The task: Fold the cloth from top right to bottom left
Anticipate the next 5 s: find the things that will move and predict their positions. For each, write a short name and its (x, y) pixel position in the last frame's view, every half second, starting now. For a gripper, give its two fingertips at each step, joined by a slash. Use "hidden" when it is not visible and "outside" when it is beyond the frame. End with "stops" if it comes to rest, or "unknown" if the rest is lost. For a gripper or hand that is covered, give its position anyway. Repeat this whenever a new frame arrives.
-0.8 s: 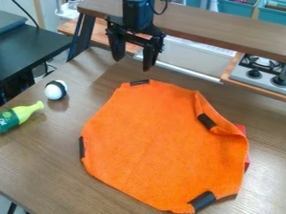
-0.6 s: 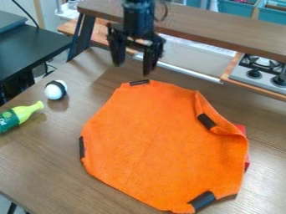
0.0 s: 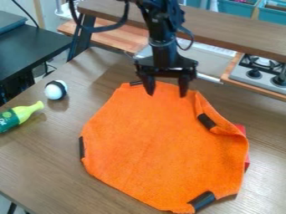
orange cloth: (163, 144) (163, 144) (163, 144) (163, 144) (163, 144) (163, 144) (163, 144) (163, 144) (160, 146) (156, 148) (151, 149)
black robot gripper: (151, 95)/(183, 97) (171, 114)/(202, 112) (177, 122)/(206, 115) (183, 124)/(209, 118) (188, 124)/(213, 118) (192, 126)/(213, 123) (201, 127)/(210, 125) (206, 127)/(209, 126) (191, 126)/(195, 126) (172, 125)/(176, 126) (147, 123)/(151, 124)

